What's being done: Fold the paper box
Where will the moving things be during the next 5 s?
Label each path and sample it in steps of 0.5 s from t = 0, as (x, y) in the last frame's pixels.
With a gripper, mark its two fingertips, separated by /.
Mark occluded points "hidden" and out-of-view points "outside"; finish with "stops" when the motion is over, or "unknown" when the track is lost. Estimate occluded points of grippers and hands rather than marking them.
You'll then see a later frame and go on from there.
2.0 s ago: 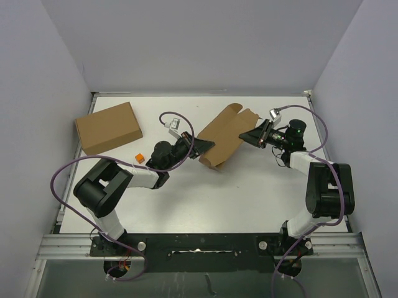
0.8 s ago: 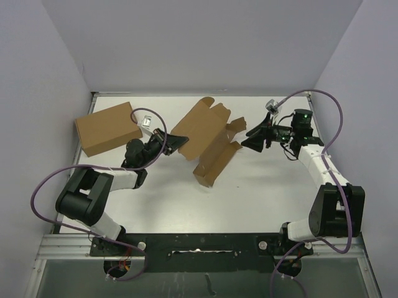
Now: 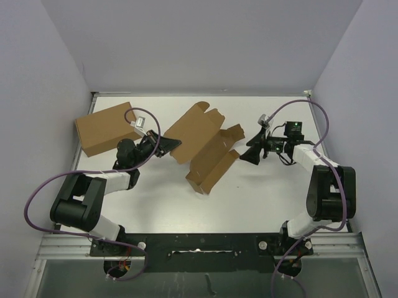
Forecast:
brown foldable cardboard box: (205, 147) (204, 149) (204, 151) (205, 155) (207, 158) (208, 158) (208, 155) (207, 153) (202, 153) (200, 154) (204, 162)
robot's left gripper: (180, 141)/(180, 141) (179, 142)/(180, 142) (178, 143)/(178, 142) (180, 146)/(181, 146) (182, 148)/(182, 148) (182, 148)/(183, 148) (186, 144)/(186, 144) (187, 147)/(188, 147) (182, 148)/(182, 148) stops
robot's right gripper: (240, 157)/(247, 144) (240, 155)/(247, 148) (247, 152)/(255, 145) (246, 156)/(254, 141) (246, 152)/(252, 139) (246, 150)/(247, 149) (246, 145)/(247, 144) (239, 144)/(239, 143) (237, 144)/(238, 143) (234, 148)/(235, 147) (233, 154)/(234, 153)

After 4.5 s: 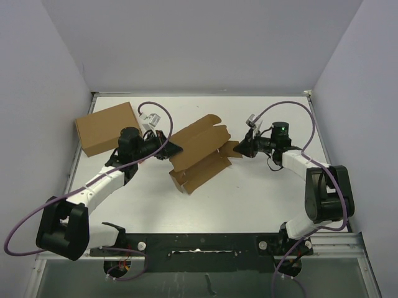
brown foldable cardboard box: (200, 154) (204, 163) (208, 171) (212, 178) (212, 178) (212, 178) (212, 179) (213, 179) (204, 151) (199, 147) (198, 154)
robot's left gripper: (182, 148)/(182, 148) (183, 151)/(184, 151) (188, 157)/(189, 157) (190, 161)/(191, 161) (190, 161)/(191, 162) (191, 162)/(191, 162) (191, 162)/(191, 162) (191, 161)/(191, 162) (186, 136)/(186, 137) (182, 135)/(183, 135) (181, 150)/(182, 150)
robot's right gripper: (234, 149)/(234, 148) (234, 155)/(234, 154) (238, 165)/(238, 161) (240, 161)/(242, 155) (246, 164)/(249, 156) (244, 166)/(245, 164) (245, 168)/(246, 167) (245, 167)/(245, 167) (238, 140)/(239, 139) (231, 139)/(232, 138) (231, 141)/(232, 140)

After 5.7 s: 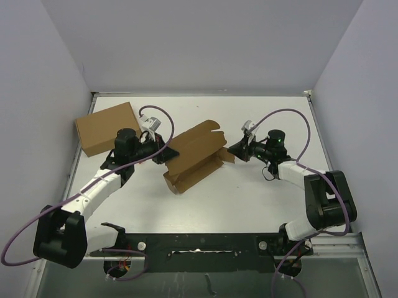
robot's left gripper: (179, 152)/(179, 153) (180, 155)/(181, 156) (182, 159)/(183, 160) stops
robot's right gripper: (228, 149)/(228, 148) (226, 157)/(227, 156) (224, 161)/(226, 157) (231, 159)/(234, 148) (242, 140)/(243, 139) (229, 156)/(230, 154) (227, 162)/(227, 155) (225, 164)/(226, 157) (222, 163)/(223, 157) (220, 164)/(221, 159) (217, 169)/(218, 165)

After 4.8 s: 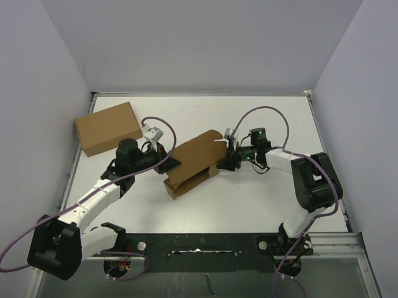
brown foldable cardboard box: (195, 163) (194, 162) (192, 159) (190, 156) (188, 153) (197, 160) (206, 168) (210, 174) stops
robot's left gripper: (180, 162)/(181, 162) (180, 162)/(181, 162) (180, 161)/(180, 162) (179, 161)/(180, 161) (174, 154)/(175, 154) (164, 154)/(173, 154) (162, 158)/(172, 156) (161, 161)/(171, 159) stops
robot's right gripper: (217, 167)/(218, 162) (215, 169)/(217, 164) (211, 166)/(213, 159) (210, 161)/(211, 159) (209, 147)/(210, 145) (219, 154)/(219, 153) (232, 161)/(232, 159) (232, 163)/(234, 161) (232, 166)/(234, 163) (233, 165)/(235, 161) (231, 162)/(234, 156)

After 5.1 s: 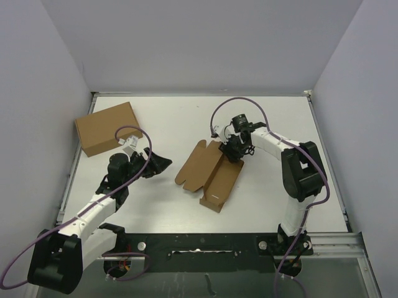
brown foldable cardboard box: (211, 175) (211, 171) (212, 170) (212, 170) (212, 170) (212, 168) (213, 167) stops
robot's left gripper: (161, 164)/(171, 160) (162, 163)/(171, 160) (163, 164)/(172, 161) (170, 177)/(181, 173) (175, 182)/(184, 175) (183, 180)/(188, 176) (184, 166)/(185, 165) (187, 152)/(188, 152) (191, 149)/(191, 149) stops
robot's right gripper: (231, 161)/(234, 156) (233, 159)/(234, 157) (234, 160)/(237, 157) (233, 156)/(237, 151) (233, 153)/(236, 148) (233, 153)/(236, 147) (234, 151)/(237, 146) (238, 148)/(241, 142) (250, 142)/(258, 133) (238, 155)/(241, 150) (237, 156)/(238, 155)

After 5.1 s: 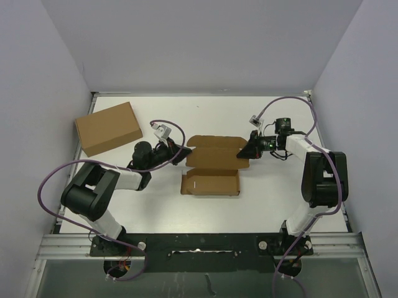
brown foldable cardboard box: (215, 166) (216, 161) (216, 157) stops
robot's left gripper: (191, 149)/(191, 150) (180, 152)/(184, 154) (184, 165)/(185, 165) (188, 161)/(189, 161) (185, 159)/(186, 159) (190, 159)/(191, 159) (194, 165)/(195, 165) (197, 162)/(198, 162) (198, 157)/(199, 157) (194, 158)/(195, 158) (181, 179)/(182, 179)

